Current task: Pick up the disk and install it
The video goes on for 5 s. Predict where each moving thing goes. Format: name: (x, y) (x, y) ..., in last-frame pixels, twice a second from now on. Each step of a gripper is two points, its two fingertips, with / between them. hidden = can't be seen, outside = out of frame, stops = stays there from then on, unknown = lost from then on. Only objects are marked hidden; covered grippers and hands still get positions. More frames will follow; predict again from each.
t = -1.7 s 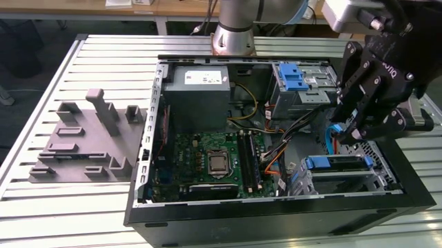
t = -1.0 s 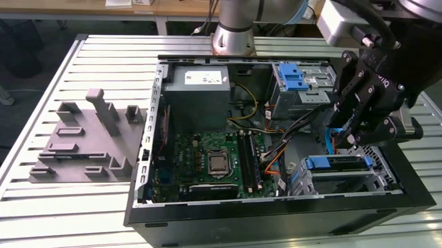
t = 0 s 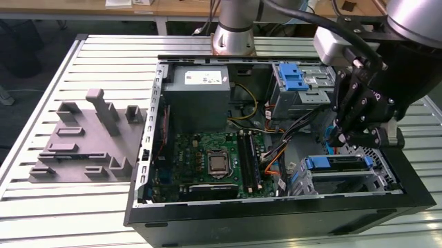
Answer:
gripper: (334, 143)/(334, 143) (332, 145)/(332, 146) (330, 148)/(330, 149) (330, 149)/(330, 150) (329, 150)/(329, 151) (328, 151)/(328, 151) (328, 151)/(328, 152) (328, 151)/(328, 152) (331, 151)/(331, 151) (338, 151)/(338, 151) (346, 150)/(346, 151)

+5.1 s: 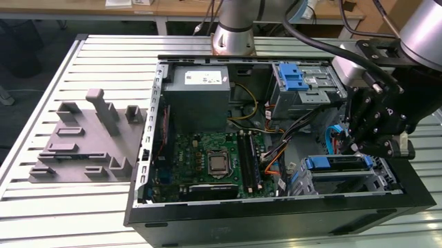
gripper: (347, 150)/(348, 151) (350, 150)/(350, 151) (352, 149)/(352, 149) (357, 148)/(357, 148) (364, 147)/(364, 148) (364, 145)/(364, 146) (362, 141)/(362, 142) (361, 138)/(361, 139) (360, 136)/(360, 136) stops

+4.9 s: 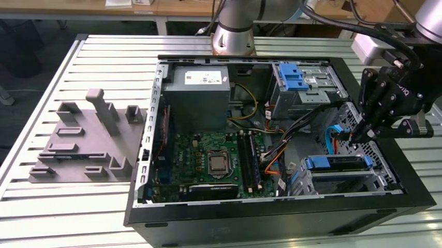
gripper: (360, 135)/(362, 138) (358, 132)/(362, 139) (357, 132)/(361, 139) (357, 133)/(360, 140) (356, 135)/(360, 142) (356, 136)/(360, 142) (357, 138)/(359, 141) (356, 139)/(358, 142) (355, 143)/(356, 146) (353, 145)/(355, 148) (353, 146)/(355, 149)

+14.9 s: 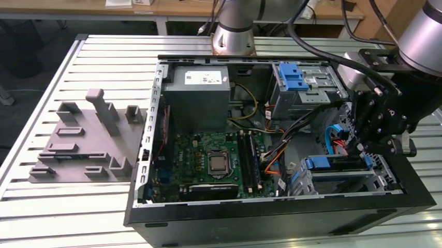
gripper: (353, 151)/(353, 151) (355, 148)/(355, 148) (349, 149)/(350, 149) (346, 148)/(346, 149) (349, 144)/(349, 144) (348, 141)/(349, 142) (348, 138)/(348, 138) (347, 134)/(347, 135) (345, 131)/(345, 131) stops

